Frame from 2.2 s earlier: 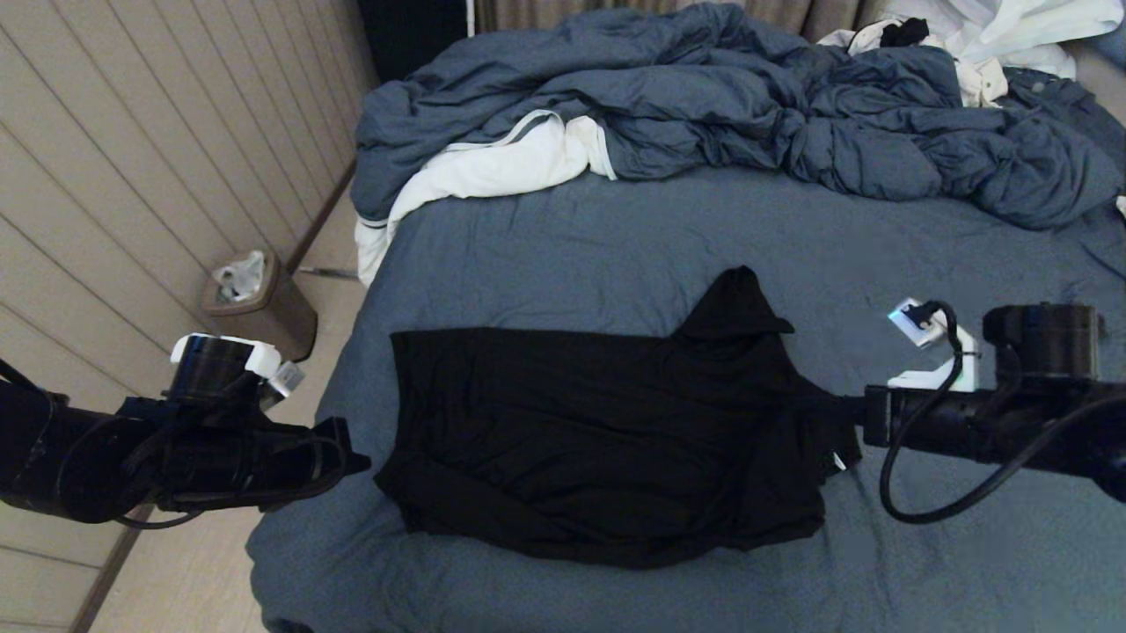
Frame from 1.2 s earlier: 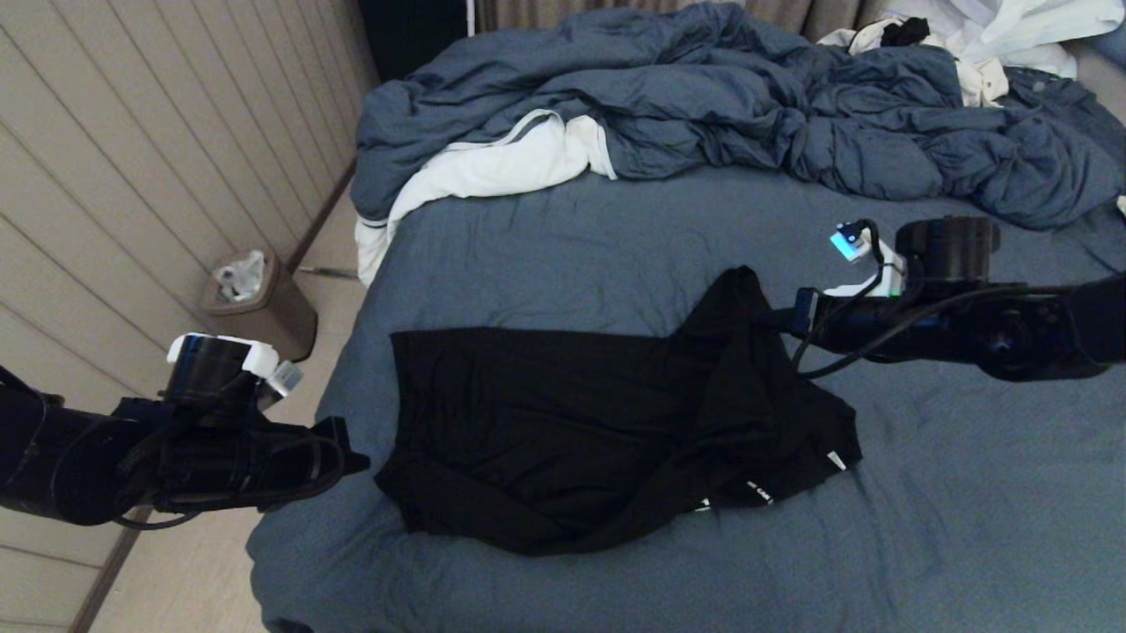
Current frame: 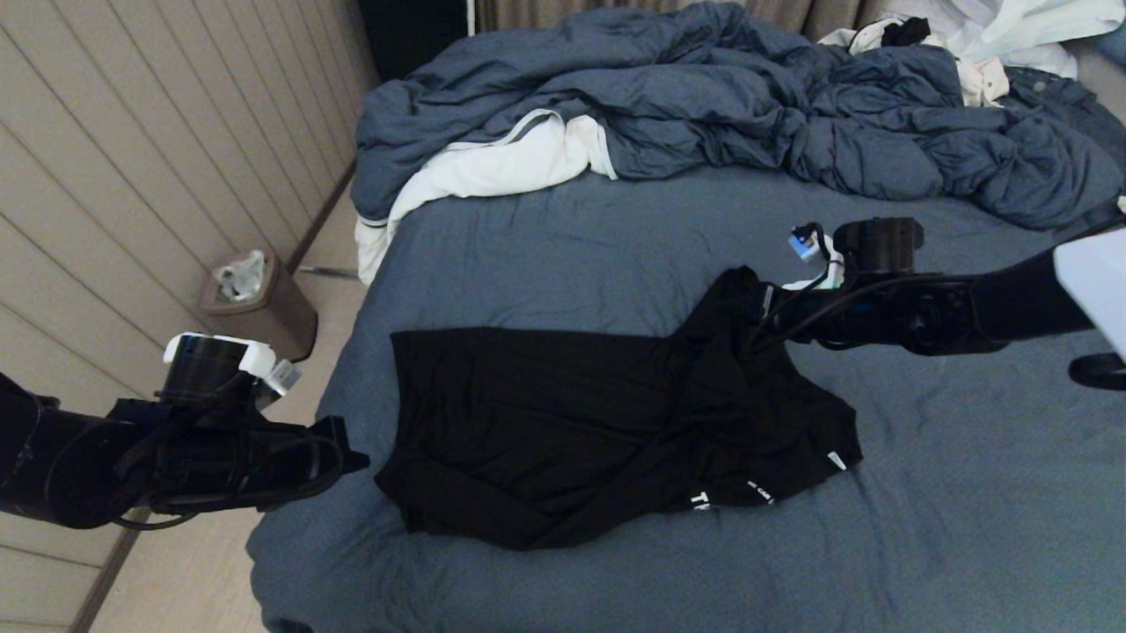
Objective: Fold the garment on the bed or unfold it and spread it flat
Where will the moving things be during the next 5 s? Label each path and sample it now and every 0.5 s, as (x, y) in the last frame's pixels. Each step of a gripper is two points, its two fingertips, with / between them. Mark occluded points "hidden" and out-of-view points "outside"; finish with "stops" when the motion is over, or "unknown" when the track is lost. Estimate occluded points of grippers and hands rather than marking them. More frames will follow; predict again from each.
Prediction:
robot's right gripper: (718, 312)/(739, 320) (713, 286)/(750, 304) (697, 281)/(741, 307) (704, 263)/(752, 296) (713, 259)/(765, 293) (712, 271)/(765, 303) (713, 272)/(768, 303) (715, 293)/(777, 314) (727, 328)/(795, 334) (741, 354)/(779, 351) (793, 378)/(795, 378)

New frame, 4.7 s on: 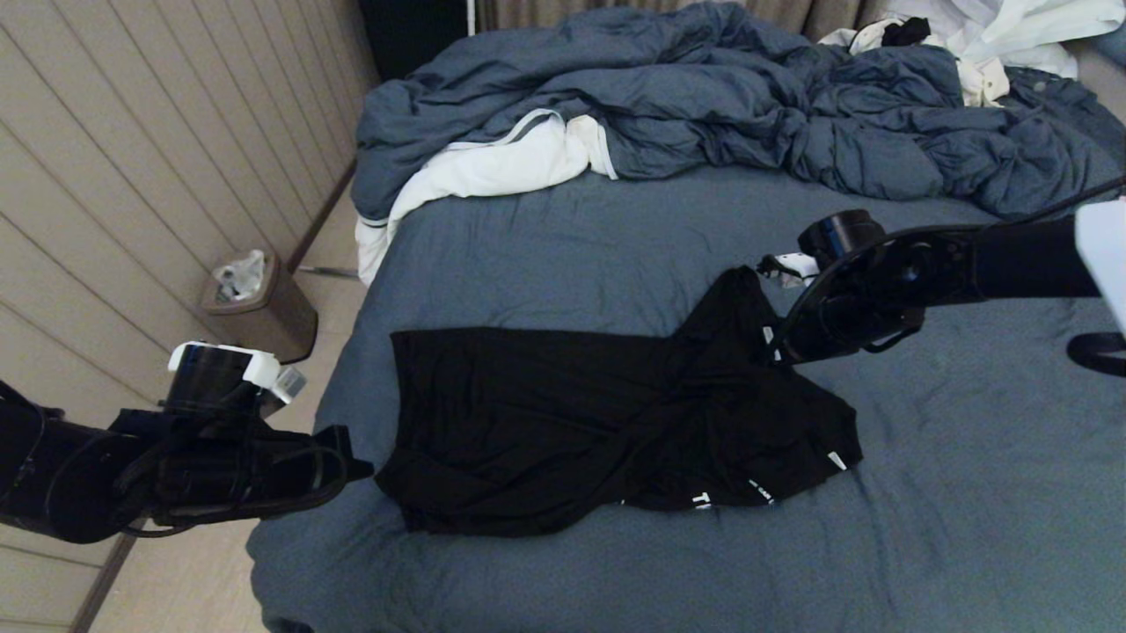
robot's left gripper: (372, 474)/(374, 473) (375, 476)/(376, 476) (375, 477)/(376, 476) (376, 477)/(378, 477) (377, 478)/(379, 478) (378, 480)/(379, 479) (378, 481)/(379, 480) (383, 485)/(385, 484) stops
robot's right gripper: (759, 364)/(784, 360) (798, 389)/(800, 389) (779, 418)/(781, 417) (733, 397)/(735, 397) (693, 360)/(695, 360) (677, 312)/(679, 312) (702, 285)/(704, 285) (793, 376)/(795, 376) (809, 398)/(835, 406) (792, 410)/(839, 422) (765, 398)/(816, 411)

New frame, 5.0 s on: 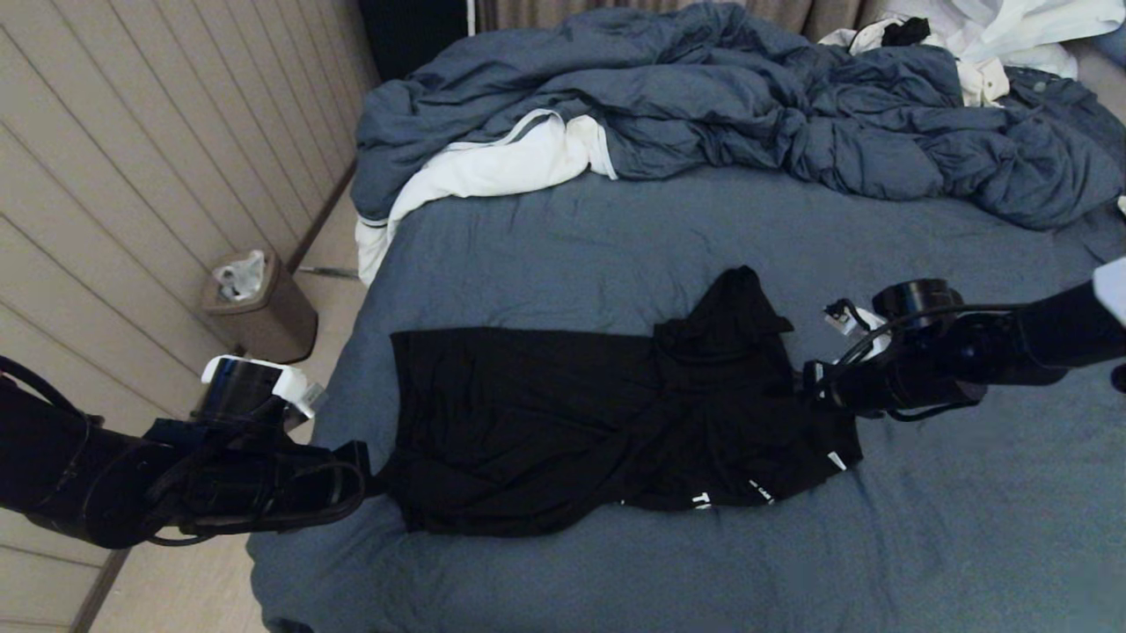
black T-shirt: (616, 418) (616, 418) (616, 418) (616, 418) (616, 419) (620, 422) (635, 432) (649, 442) (651, 446) stops
robot's right gripper: (765, 398)/(816, 411) (742, 396)/(794, 405) (747, 401)/(785, 408) (772, 410)/(773, 411) (797, 418)/(799, 419) (861, 460)/(863, 460) (919, 496)/(921, 496) (946, 563)/(949, 563) (932, 563)/(934, 563) (921, 589)/(944, 587) (901, 566)/(953, 564)

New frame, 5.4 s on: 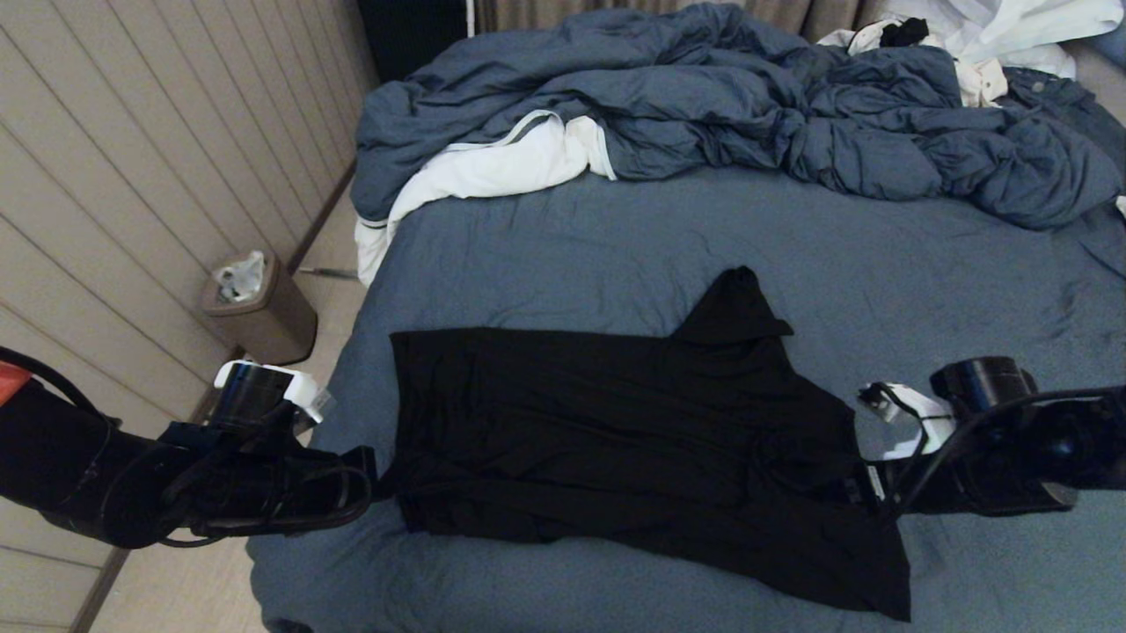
robot's left gripper: (392, 495)/(393, 495) (391, 496)/(393, 495) (392, 495)/(393, 495) (393, 496)/(394, 496) (392, 496)/(394, 496) (393, 496)/(394, 495) (393, 497)/(394, 496) (416, 472)/(418, 472) (530, 466)/(531, 465) (616, 488)/(618, 488) (663, 528)/(665, 528)
robot's right gripper: (812, 505)/(868, 499) (758, 464)/(819, 456) (772, 459)/(786, 458) (781, 424)/(783, 424) (741, 402)/(743, 401) (728, 410)/(738, 405) (716, 410)/(758, 393) (775, 418)/(779, 417) (792, 443)/(794, 442) (775, 465)/(777, 464) (762, 483)/(764, 483)

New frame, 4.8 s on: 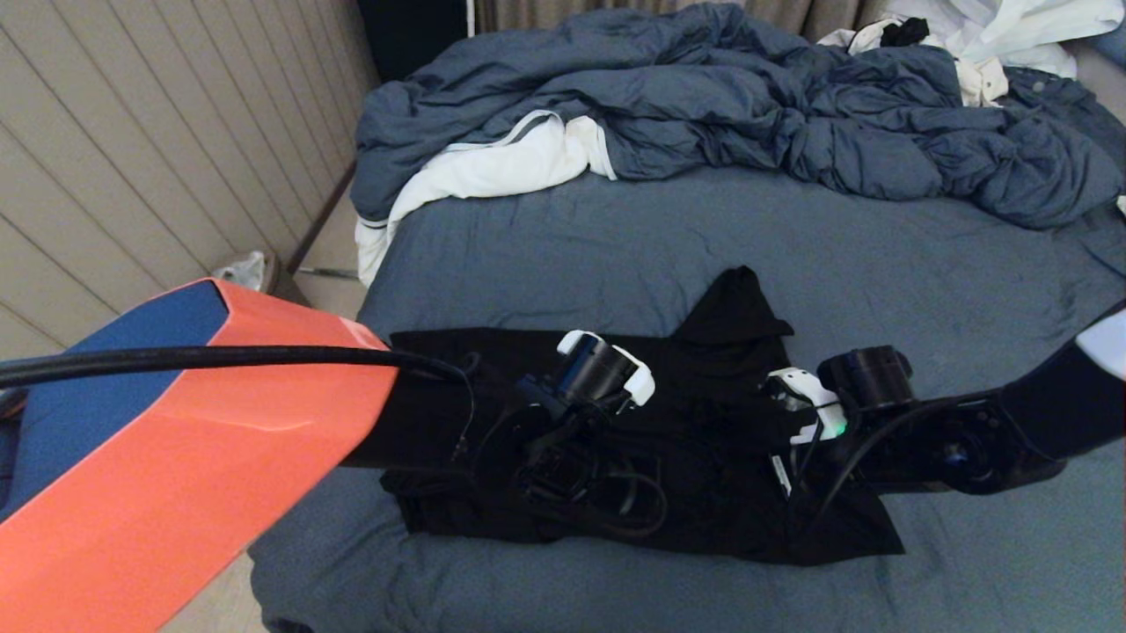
robot's left gripper: (650, 513)/(652, 513) (677, 545)/(679, 545) (680, 548)/(682, 549) (677, 541)/(679, 541) (600, 529)/(602, 529) (504, 532)/(505, 532) (491, 525)/(492, 525) (471, 498)/(473, 498) (425, 432)/(426, 431) (414, 414)/(416, 414) (406, 458)/(407, 457)
robot's right gripper: (764, 477)/(766, 477) (747, 465)/(749, 465) (717, 406)/(719, 405) (711, 377)/(713, 376) (721, 372)/(723, 371) (700, 370)/(702, 369) stops

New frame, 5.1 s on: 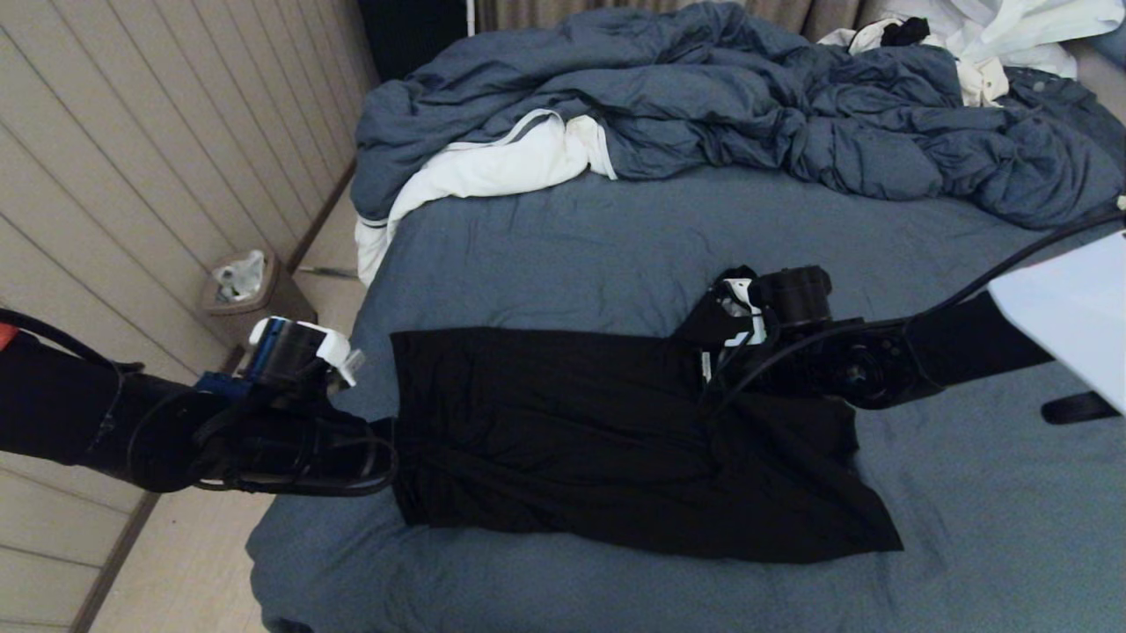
robot's left gripper: (412, 465)/(413, 465) (449, 507)/(451, 507) (459, 490)/(460, 490) (445, 450)/(446, 450) (450, 461)/(452, 460) (462, 475)/(463, 474) (468, 492)/(469, 491) (468, 478)/(470, 478) (460, 449)/(462, 448) (449, 428)/(450, 428) (418, 405)/(420, 404)

